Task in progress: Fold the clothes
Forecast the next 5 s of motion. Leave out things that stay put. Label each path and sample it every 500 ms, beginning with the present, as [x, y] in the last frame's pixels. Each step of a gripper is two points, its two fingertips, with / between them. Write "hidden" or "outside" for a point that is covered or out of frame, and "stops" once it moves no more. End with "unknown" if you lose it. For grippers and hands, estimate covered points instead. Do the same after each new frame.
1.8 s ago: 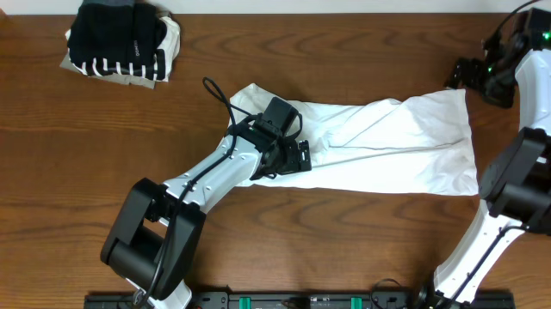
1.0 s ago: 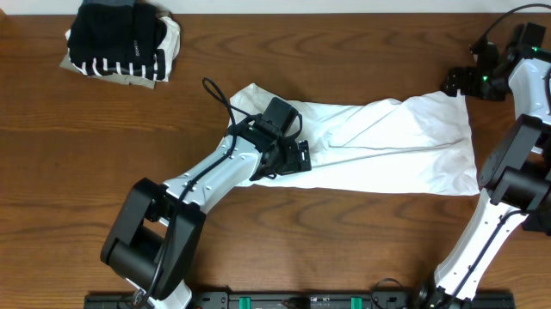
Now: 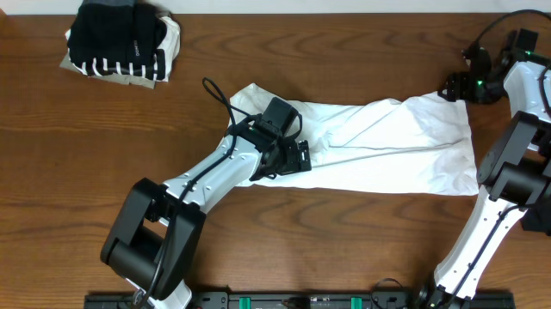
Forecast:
robot's right gripper: [441, 93]/[463, 95] [452, 94]/[454, 94] [456, 98]/[456, 98] [453, 97]/[453, 97] [469, 98]/[469, 98] [478, 107]/[478, 107] [480, 122]/[480, 122] [480, 151]/[480, 151] [486, 178]/[488, 180] [489, 184]/[490, 186] [427, 115]/[444, 126]

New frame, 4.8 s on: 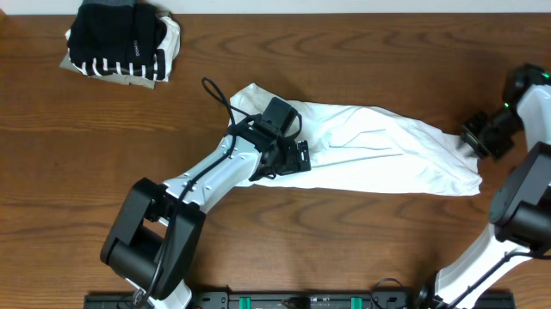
white T-shirt: [349, 150] [349, 150] [349, 150] [349, 150] [349, 150] [349, 150] [348, 150] [344, 153] [340, 155] [337, 156] [334, 156]
robot's left gripper: [269, 170]/[306, 163] [262, 168]/[299, 160] [262, 169]/[299, 161] [261, 170]/[299, 162] [261, 170]/[298, 162] [261, 170]/[298, 162] [261, 170]/[298, 162] [260, 170]/[297, 162] [258, 164]/[296, 158] [269, 157]/[309, 155] [278, 156]/[312, 155]
robot's right gripper: [456, 145]/[462, 152] [386, 104]/[424, 105] [370, 115]/[400, 94] [373, 123]/[394, 105] [374, 122]/[385, 112] [378, 118]/[378, 118] [365, 136]/[365, 136] [359, 158]/[359, 158] [347, 171]/[375, 166] [337, 146]/[372, 149] [396, 138]/[418, 150]

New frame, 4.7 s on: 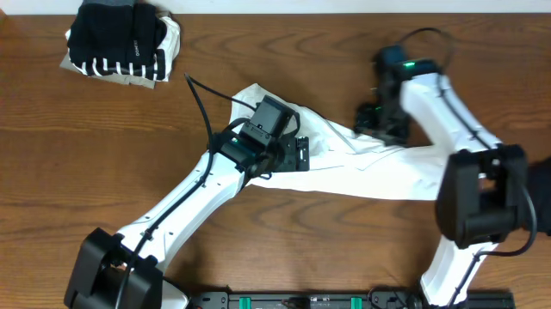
white T-shirt: [337, 156] [332, 156] [334, 157] [340, 157] [348, 155] [346, 151] [340, 150] [334, 150] [326, 153] stops
robot's left gripper: [272, 156]/[308, 155] [279, 166]/[315, 163] [278, 164]/[314, 156] [250, 163]/[285, 150] [243, 151]/[278, 141] [292, 149]/[327, 148] [280, 153]/[314, 150] [263, 151]/[297, 144] [239, 138]/[277, 130] [232, 152]/[272, 144] [230, 156]/[270, 148]
robot's right gripper: [363, 135]/[388, 143] [393, 141]/[415, 153] [380, 164]/[399, 175] [395, 162]/[413, 175] [401, 149]/[421, 161] [393, 144]/[414, 155] [389, 144]/[410, 155] [392, 143]/[416, 154] [416, 125]/[447, 137] [449, 122]/[483, 137] [444, 140]/[477, 153]

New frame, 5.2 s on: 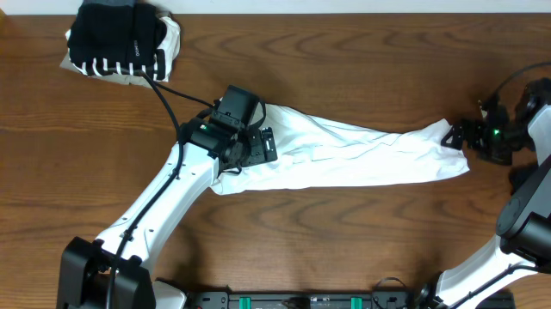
white T-shirt: [326, 153] [326, 153] [326, 152] [324, 152] [334, 150] [344, 148] [334, 150] [331, 153] stops
robot's left gripper: [230, 157]/[270, 149] [227, 164]/[268, 156] stops
robot's right gripper: [443, 143]/[477, 155] [439, 148]/[473, 159] [435, 150]/[467, 161] [435, 154]/[448, 160] [454, 152]/[454, 152] [472, 140]/[472, 140] [431, 139]/[431, 139] [424, 151]/[424, 151] [410, 150]/[410, 150] [394, 159]/[405, 159] [383, 133]/[420, 137]

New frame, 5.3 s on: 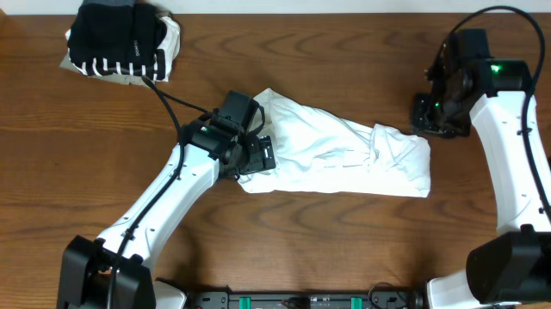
white T-shirt: [327, 154] [327, 154] [327, 154] [327, 154] [327, 154] [327, 154] [327, 154] [342, 153] [363, 152] [360, 150] [357, 149]
robot's right gripper: [413, 127]/[423, 129] [384, 150]/[384, 150] [373, 181]/[373, 181] [384, 160]/[393, 164] [423, 152]/[459, 173] [405, 162]/[436, 181] [402, 165]/[418, 175] [415, 173]/[415, 173] [472, 155]/[472, 155] [434, 143]/[434, 143] [387, 152]/[393, 152]

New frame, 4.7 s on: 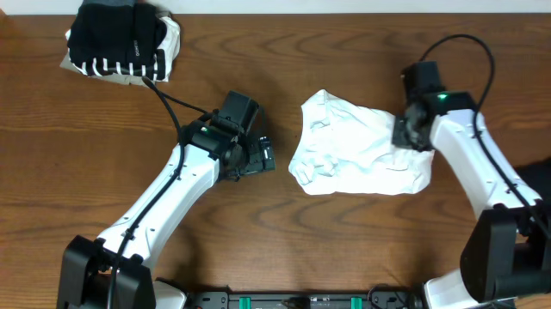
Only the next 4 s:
robot's left gripper: [228, 169]/[268, 160] [228, 169]/[268, 161] [228, 170]/[268, 162] [228, 169]/[268, 161] [228, 170]/[268, 162] [227, 171]/[267, 163] [229, 168]/[269, 159] [228, 169]/[268, 161] [243, 154]/[282, 148]
robot's right gripper: [411, 140]/[415, 140] [374, 153]/[390, 154] [384, 125]/[393, 127] [375, 129]/[375, 129] [376, 172]/[376, 172] [391, 150]/[392, 150] [389, 114]/[393, 116] [378, 132]/[380, 133] [393, 89]/[420, 100]

